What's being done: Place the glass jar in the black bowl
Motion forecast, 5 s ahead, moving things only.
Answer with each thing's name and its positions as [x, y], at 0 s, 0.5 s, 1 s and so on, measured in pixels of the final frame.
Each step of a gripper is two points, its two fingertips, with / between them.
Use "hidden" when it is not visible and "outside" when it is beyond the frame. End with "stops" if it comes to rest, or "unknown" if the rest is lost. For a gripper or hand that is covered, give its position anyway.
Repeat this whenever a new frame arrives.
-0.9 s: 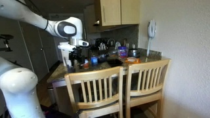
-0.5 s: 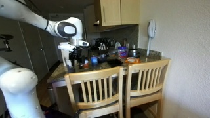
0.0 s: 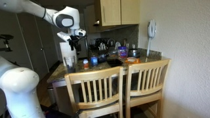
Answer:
gripper: [79, 55]/[73, 50] [89, 36]/[85, 32] [92, 33]/[89, 29] [98, 43]/[96, 39] [98, 42]/[96, 38] [102, 46]/[100, 43] [99, 48]/[97, 45] [98, 50]/[96, 47] [99, 49]/[98, 46] [102, 54]/[101, 52] [102, 54]/[102, 52]

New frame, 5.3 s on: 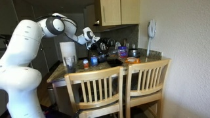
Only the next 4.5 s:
glass jar with dark lid: [103, 56] [103, 56] [103, 56] [103, 56] [103, 55] [107, 53] [113, 51] [118, 56] [119, 61] [119, 61]
gripper: [102, 54]/[102, 52] [102, 55]/[102, 52] [102, 57]/[102, 55] [102, 58]/[102, 56] [102, 58]/[102, 56] [105, 49]/[106, 47] [112, 48]/[114, 46] [116, 56]/[119, 54] [111, 57]/[117, 54] [110, 50]/[115, 47]

